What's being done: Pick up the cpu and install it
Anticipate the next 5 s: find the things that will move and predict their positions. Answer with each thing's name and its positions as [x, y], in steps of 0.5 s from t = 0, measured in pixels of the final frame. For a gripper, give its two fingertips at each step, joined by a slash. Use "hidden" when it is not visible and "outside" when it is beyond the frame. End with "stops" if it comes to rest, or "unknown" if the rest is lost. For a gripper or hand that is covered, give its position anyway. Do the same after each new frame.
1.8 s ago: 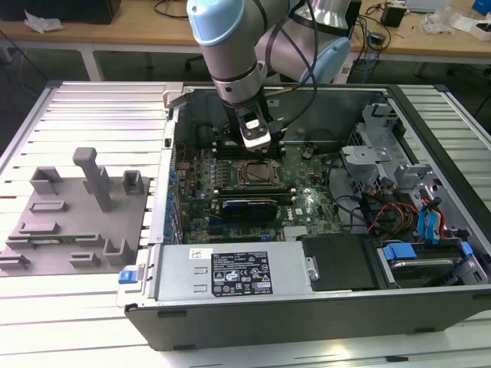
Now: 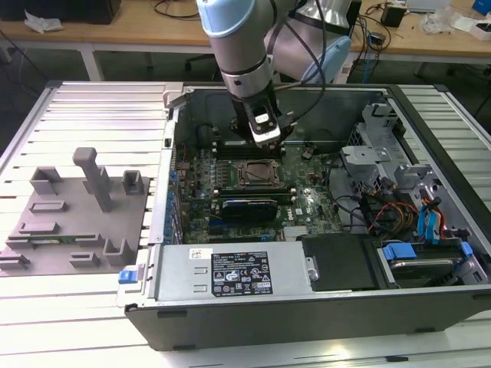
gripper: [269, 154]/[269, 154] [270, 149]/[270, 149] [271, 152]/[271, 152] [271, 154]/[270, 154] [264, 156]/[264, 156] [256, 157]/[256, 157] [254, 157]/[253, 157] [254, 157]/[254, 157] [255, 157]/[255, 157] [257, 158]/[257, 158] [258, 164]/[258, 164]

